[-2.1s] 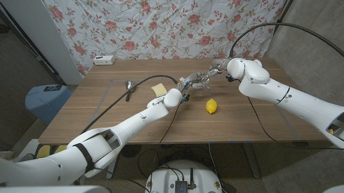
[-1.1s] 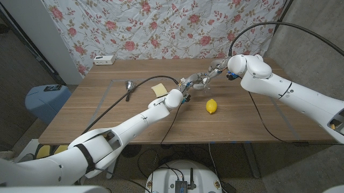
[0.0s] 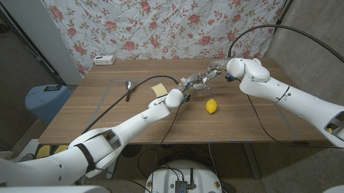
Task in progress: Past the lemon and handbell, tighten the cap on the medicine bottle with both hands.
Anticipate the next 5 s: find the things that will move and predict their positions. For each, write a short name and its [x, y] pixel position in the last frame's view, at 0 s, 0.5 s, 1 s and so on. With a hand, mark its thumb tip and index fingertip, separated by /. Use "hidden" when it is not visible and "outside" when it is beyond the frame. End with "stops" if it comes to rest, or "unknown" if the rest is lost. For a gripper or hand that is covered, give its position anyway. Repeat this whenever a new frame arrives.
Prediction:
right robot hand: [206, 82]/[205, 78] [205, 82]/[206, 78] [204, 81]/[207, 78] [203, 81]/[208, 79] [202, 80]/[209, 80] [201, 79]/[208, 81] [200, 78]/[208, 81] [201, 78]/[209, 80] [201, 77]/[210, 77] [202, 77]/[210, 75] [203, 80]/[209, 75]

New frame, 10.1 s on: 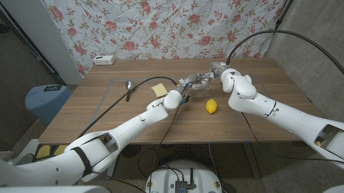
clear medicine bottle with white cap: [204, 86] [205, 86] [204, 85] [202, 85] [199, 84] [195, 84] [191, 84] [189, 84] [187, 85] [186, 86] [184, 87]
left robot hand: [204, 87]/[205, 75] [204, 87]/[205, 75] [203, 86]/[205, 74] [202, 86]/[203, 73] [198, 85]/[199, 72] [194, 85]/[195, 72] [191, 85]/[191, 72] [189, 85]/[189, 73] [187, 86]/[187, 73] [185, 87]/[185, 74] [184, 89]/[184, 75]
right robot hand: [200, 77]/[207, 81] [202, 75]/[211, 75] [204, 73]/[211, 72] [206, 71]/[210, 70] [205, 70]/[207, 69] [204, 68]/[206, 67] [206, 67]/[205, 66] [210, 67]/[205, 65] [213, 66]/[207, 64] [217, 68]/[210, 63] [219, 72]/[214, 62]

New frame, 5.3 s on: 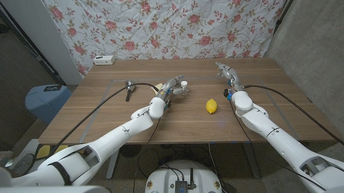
left robot hand: [184, 90]/[184, 76] [183, 92]/[183, 78] [183, 92]/[182, 78] [183, 93]/[182, 79] [182, 94]/[181, 79] [182, 94]/[181, 80] [181, 94]/[180, 80] [181, 92]/[179, 79] [181, 87]/[177, 77] [179, 82]/[174, 74] [173, 80]/[170, 71]

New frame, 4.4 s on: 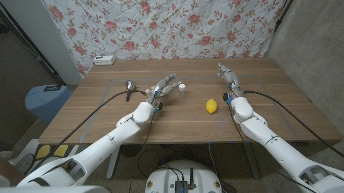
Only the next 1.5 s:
left robot hand: [181, 83]/[175, 75] [174, 80]/[171, 72] [168, 78]/[167, 69] [163, 76]/[164, 66]

